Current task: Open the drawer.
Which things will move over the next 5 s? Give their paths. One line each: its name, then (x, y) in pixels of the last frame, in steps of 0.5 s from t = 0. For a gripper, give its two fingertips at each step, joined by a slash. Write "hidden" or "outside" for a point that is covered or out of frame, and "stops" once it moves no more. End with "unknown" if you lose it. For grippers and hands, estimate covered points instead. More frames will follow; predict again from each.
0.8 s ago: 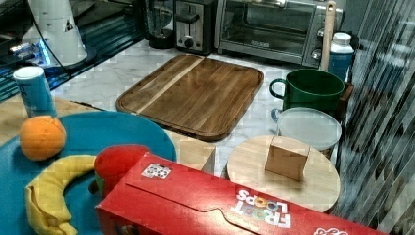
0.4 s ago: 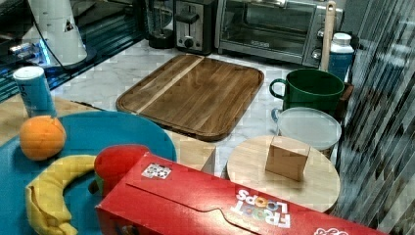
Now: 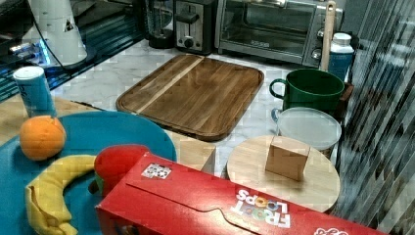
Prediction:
wooden drawer with black handle: (106, 160) (106, 160) (106, 160) (106, 160) (106, 160) (106, 160) (106, 160) (106, 160) (106, 160) (107, 158) (114, 151)
robot gripper: outside outside (145, 47)/(173, 36) (140, 56)/(170, 44) (141, 77)/(170, 63) (154, 106)/(177, 90) (150, 119)/(175, 103) (143, 128)/(169, 114) (136, 138)/(164, 125) (137, 132)/(166, 119) (144, 123)/(173, 111)

